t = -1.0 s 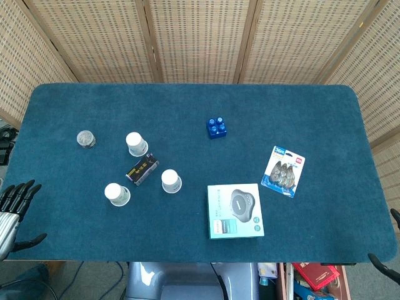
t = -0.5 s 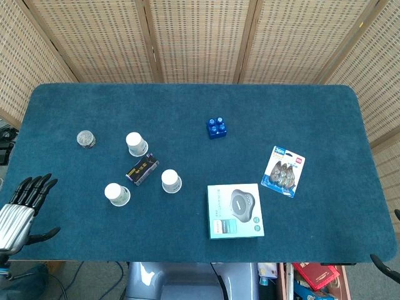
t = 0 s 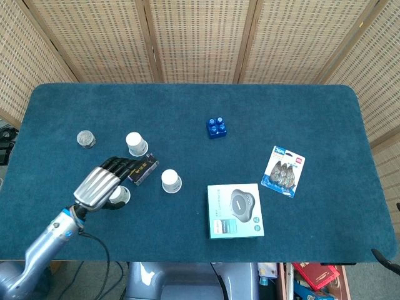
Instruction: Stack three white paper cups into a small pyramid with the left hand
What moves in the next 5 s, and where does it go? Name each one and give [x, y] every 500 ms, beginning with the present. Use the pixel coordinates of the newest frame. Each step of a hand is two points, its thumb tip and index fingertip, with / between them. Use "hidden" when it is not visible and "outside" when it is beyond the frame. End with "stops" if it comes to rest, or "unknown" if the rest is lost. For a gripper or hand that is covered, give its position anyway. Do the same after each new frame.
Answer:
white paper cup: [171, 181] [171, 181] [170, 181] [166, 186] [155, 194] [143, 197] [139, 197] stops
left robot hand: [124, 204]/[143, 163] [161, 194]/[177, 162] [168, 192]/[180, 165] [167, 196]/[175, 172] [154, 203]/[159, 182] [143, 206]/[147, 185] [138, 205]/[142, 182] [135, 201]/[144, 167] [133, 186]/[142, 143] [129, 167]/[134, 124] [133, 159]/[138, 122]
right robot hand: [373, 250]/[398, 204] [377, 245]/[399, 201] [382, 245]/[399, 201] [382, 245]/[399, 201] [380, 246]/[399, 202] [380, 246]/[399, 202] [379, 247]/[399, 203] [379, 248]/[399, 204] [379, 248]/[399, 203] [378, 245]/[399, 201] [377, 241]/[399, 198]

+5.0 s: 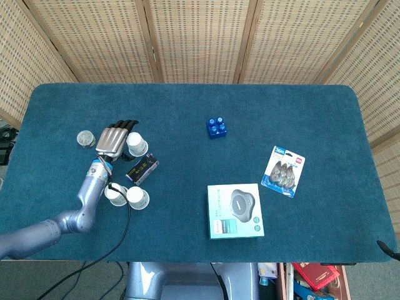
white paper cup: [137, 144] [138, 144] [134, 144] [133, 140] [134, 149] [125, 172] [122, 188] [123, 190] [120, 188] stops
left robot hand: [133, 159]/[138, 122] [141, 152]/[143, 131] [138, 148]/[137, 131] [136, 145]/[134, 130] [134, 156]/[134, 139] [125, 179]/[128, 161] [122, 195]/[128, 177] [123, 197]/[131, 177] [122, 198]/[138, 168] [107, 193]/[123, 150] [86, 184]/[91, 137]

